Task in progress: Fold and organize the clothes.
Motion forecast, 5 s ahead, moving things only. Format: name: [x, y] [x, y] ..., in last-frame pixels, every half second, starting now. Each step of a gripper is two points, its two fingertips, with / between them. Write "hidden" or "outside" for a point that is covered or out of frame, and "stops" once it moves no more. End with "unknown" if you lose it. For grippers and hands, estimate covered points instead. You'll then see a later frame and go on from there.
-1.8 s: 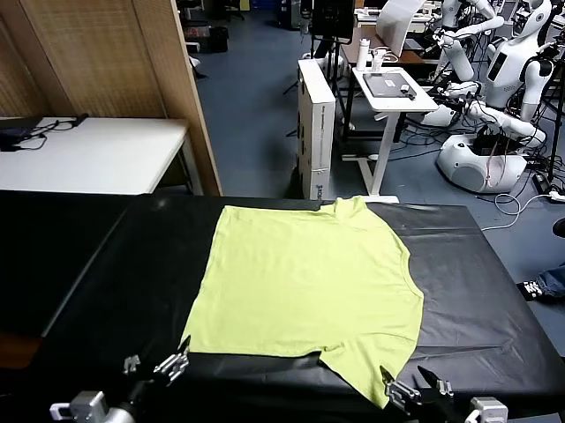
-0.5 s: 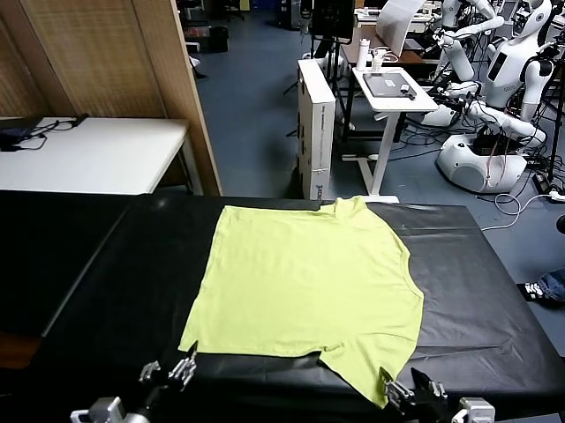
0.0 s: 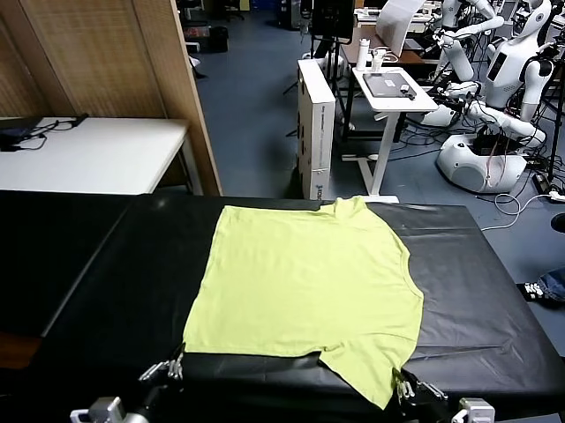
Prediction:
lime green T-shirt: [309, 286] [309, 293] [305, 301] [305, 277] [305, 269] [305, 268] [305, 268] [305, 268] [305, 268] [305, 268] [300, 272]
robot's left gripper: [187, 346]/[191, 345] [172, 352]/[176, 351] [167, 342]/[170, 341] [178, 296]/[181, 295] [187, 282]/[190, 282] [191, 275]/[194, 274] [187, 273]/[198, 271] [173, 291]/[207, 288] [179, 306]/[212, 302] [184, 307]/[213, 304] [190, 308]/[193, 307]
robot's right gripper: [393, 367]/[389, 367] [399, 385]/[395, 385] [389, 338]/[385, 338] [393, 293]/[390, 293] [384, 268]/[381, 268] [383, 267]/[380, 267] [396, 270]/[365, 272] [411, 294]/[377, 299] [422, 310]/[387, 316] [408, 313]/[401, 314] [407, 322]/[403, 323]

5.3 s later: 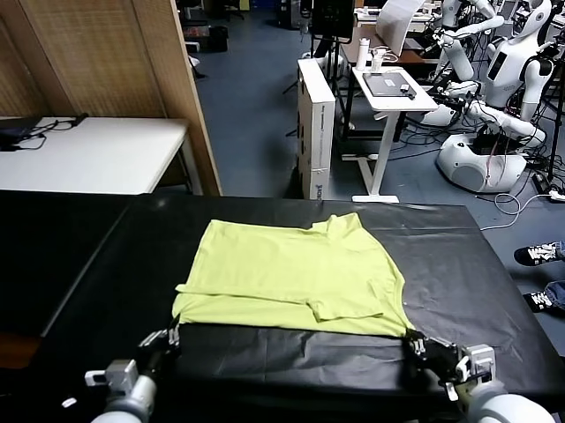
lime green T-shirt: [294, 278] [283, 297] [277, 303] stops
robot's left gripper: [177, 322]/[181, 322] [157, 350]/[161, 349] [134, 360]/[168, 356] [125, 344]/[166, 339] [156, 272]/[189, 267] [163, 247]/[192, 243] [171, 245]/[199, 240] [176, 240]/[204, 235] [178, 241]/[205, 236] [191, 243]/[196, 242] [190, 241]/[194, 241]
robot's right gripper: [399, 339]/[395, 339] [397, 356]/[393, 357] [409, 354]/[372, 366] [398, 312]/[362, 325] [381, 246]/[351, 254] [362, 237]/[335, 244] [365, 234]/[339, 241] [366, 236]/[339, 243] [359, 241]/[340, 246] [347, 242]/[345, 243] [348, 230]/[346, 231]

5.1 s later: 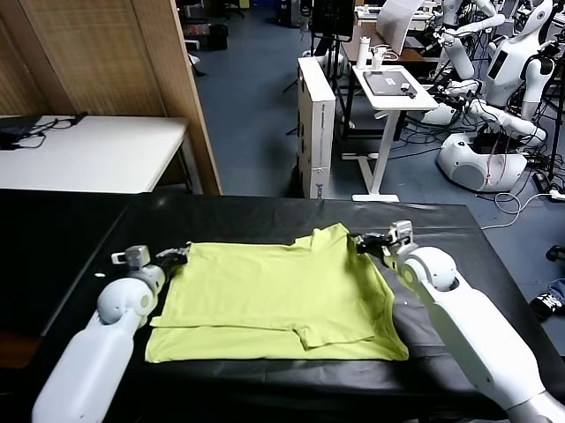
lime green T-shirt: [278, 300] [276, 299] [275, 304] [276, 318] stops
robot's left gripper: [188, 240]/[192, 240] [175, 239]/[180, 238] [167, 253]/[171, 253] [163, 286]/[168, 286] [153, 319]/[158, 319] [137, 341]/[169, 339] [129, 306]/[166, 300] [153, 284]/[184, 277] [158, 290]/[189, 284] [162, 287]/[187, 282] [174, 287]/[177, 286]
robot's right gripper: [349, 229]/[347, 230] [354, 232]/[351, 233] [363, 254]/[360, 255] [368, 299]/[365, 301] [369, 309]/[366, 310] [379, 298]/[352, 315] [385, 270]/[355, 282] [384, 268]/[354, 274] [380, 271]/[352, 276] [372, 275]/[356, 278] [365, 277]/[362, 278]

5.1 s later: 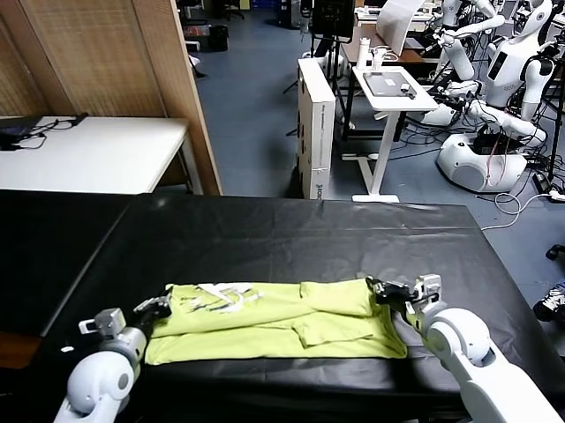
lime green T-shirt: [275, 321] [273, 318] [273, 317] [273, 317] [273, 317] [273, 317] [273, 317] [273, 317] [261, 318] [243, 319] [250, 318]
robot's left gripper: [172, 287]/[175, 286] [156, 285]/[184, 280] [142, 309]/[174, 301] [142, 324]/[171, 315] [150, 323]/[178, 315] [151, 323]/[179, 314] [156, 324]/[183, 316] [167, 323]/[177, 319] [156, 316]/[159, 315] [137, 307]/[141, 306] [247, 291]/[250, 291]
robot's right gripper: [367, 277]/[364, 277] [376, 272]/[348, 277] [390, 251]/[360, 257] [400, 261]/[368, 266] [400, 263]/[368, 268] [400, 264]/[367, 269] [401, 264]/[368, 269] [398, 265]/[365, 271] [398, 265]/[365, 271] [397, 266]/[365, 271] [415, 282]/[380, 287]

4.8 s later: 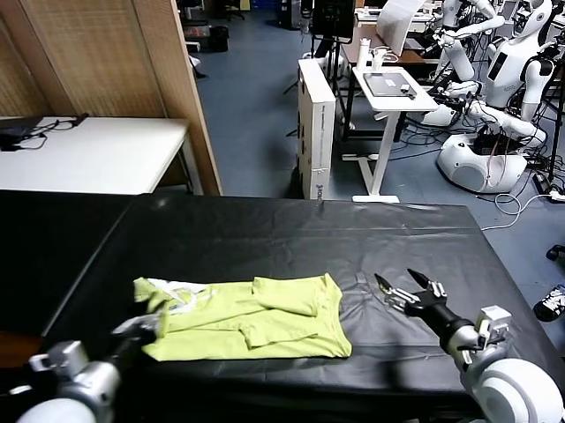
lime green T-shirt: [242, 319] [262, 317] [281, 316] [285, 317] stops
robot's left gripper: [206, 297]/[210, 296] [290, 293]/[293, 293] [313, 299]/[317, 299] [315, 311]/[332, 308] [284, 296]/[313, 290] [229, 282]/[260, 278] [220, 283]/[252, 282] [219, 284]/[251, 283] [218, 286]/[251, 285] [216, 287]/[248, 287] [201, 288]/[233, 286]
robot's right gripper: [409, 272]/[375, 277] [421, 292]/[386, 296] [418, 296]/[383, 301] [410, 295]/[376, 302] [376, 296]/[345, 312] [323, 316]/[299, 351] [314, 338]/[300, 360] [311, 346]/[309, 349] [336, 342]/[332, 347] [355, 328]/[329, 360] [351, 281]/[324, 307]

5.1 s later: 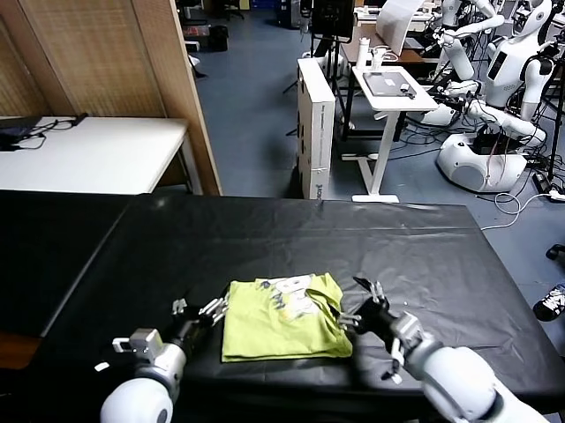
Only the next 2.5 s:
robot's left gripper: [201, 289]/[233, 288] [199, 291]/[231, 290] [198, 289]/[231, 288] [187, 287]/[222, 286] [150, 311]/[188, 312] [144, 336]/[185, 339]
robot's right gripper: [346, 277]/[319, 302] [317, 274]/[293, 300] [339, 264]/[313, 286] [378, 246]/[347, 265] [406, 263]/[369, 272] [410, 322]/[370, 330]

